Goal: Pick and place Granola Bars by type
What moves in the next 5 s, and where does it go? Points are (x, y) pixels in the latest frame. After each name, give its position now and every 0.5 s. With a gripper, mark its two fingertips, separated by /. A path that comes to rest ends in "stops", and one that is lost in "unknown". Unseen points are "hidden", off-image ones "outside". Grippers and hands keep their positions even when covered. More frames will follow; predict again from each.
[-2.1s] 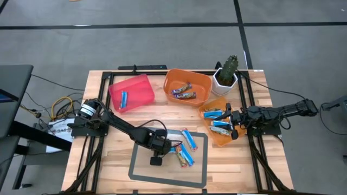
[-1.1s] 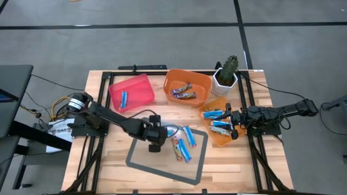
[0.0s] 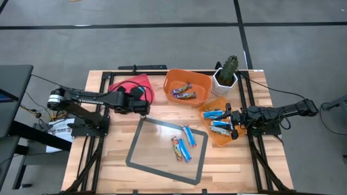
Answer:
blue granola bar: (137, 93) (126, 94) (126, 94) (128, 97) stops
robot's left gripper: (136, 97)/(137, 97) (127, 95)/(128, 96) (127, 95)/(128, 96) (127, 95)/(129, 95) (128, 94)/(131, 95) (143, 99)/(145, 102) (149, 127)/(148, 130) (155, 136)/(153, 139) (166, 139)/(163, 141) (173, 143)/(170, 145) (177, 143)/(171, 146)

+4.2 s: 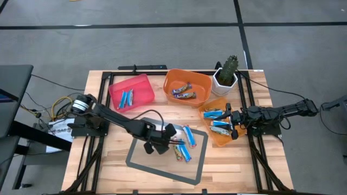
brown and red granola bar: (177, 148) (177, 148) (177, 148) (177, 148) (177, 148) (177, 148) (178, 146) (179, 147) (179, 139) (179, 130) (179, 121)
robot's left gripper: (169, 140)/(166, 142) (174, 144)/(170, 146) (177, 143)/(171, 146) (179, 144)/(173, 146) (180, 144)/(175, 146) (178, 144)/(177, 145) (179, 140)/(178, 141) (182, 140)/(181, 141) (185, 133)/(185, 134) (185, 131)/(185, 131) (174, 115)/(174, 116)

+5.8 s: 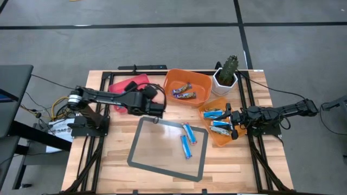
robot's left gripper: (145, 91)/(145, 91) (134, 88)/(135, 89) (135, 92)/(135, 92) (135, 95)/(136, 95) (134, 95)/(137, 96) (143, 94)/(146, 96) (151, 92)/(153, 95) (162, 120)/(161, 123) (160, 126)/(158, 129) (169, 131)/(167, 134) (178, 138)/(175, 139)

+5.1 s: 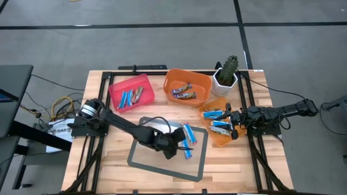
blue granola bar: (186, 147) (186, 147) (186, 147) (186, 147) (186, 147) (185, 146) (187, 140) (191, 128) (191, 114) (191, 101) (189, 88)
robot's left gripper: (179, 138)/(176, 139) (185, 146)/(179, 147) (189, 145)/(182, 146) (189, 147)/(182, 148) (188, 147)/(183, 148) (187, 147)/(185, 147) (188, 142)/(187, 142) (189, 122)/(189, 124) (189, 113)/(189, 114) (188, 101)/(189, 103) (184, 83)/(185, 85)

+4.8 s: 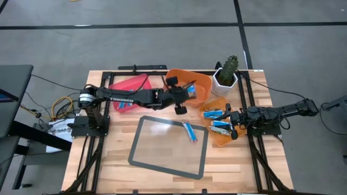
blue granola bar: (190, 90) (188, 83) (183, 83) (186, 88) (188, 90) stops
robot's left gripper: (186, 91)/(187, 92) (187, 81)/(188, 83) (180, 82)/(181, 83) (181, 84)/(182, 86) (185, 83)/(187, 87) (194, 102)/(194, 107) (187, 138)/(184, 142) (185, 138)/(180, 142) (191, 130)/(184, 134) (195, 129)/(188, 133) (190, 131)/(184, 135)

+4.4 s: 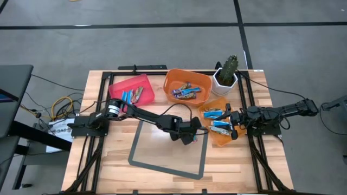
blue granola bar with red ends: (190, 132) (190, 132) (190, 132) (189, 132) (183, 129) (176, 126) hidden hidden hidden hidden hidden
robot's left gripper: (195, 128)/(188, 132) (190, 131)/(183, 135) (190, 132)/(187, 134) (189, 131)/(189, 131) (188, 127)/(188, 127) (172, 119)/(172, 119) (148, 103)/(148, 103) (128, 92)/(128, 92) (127, 94)/(127, 94) (127, 94)/(129, 95) (129, 94)/(133, 95)

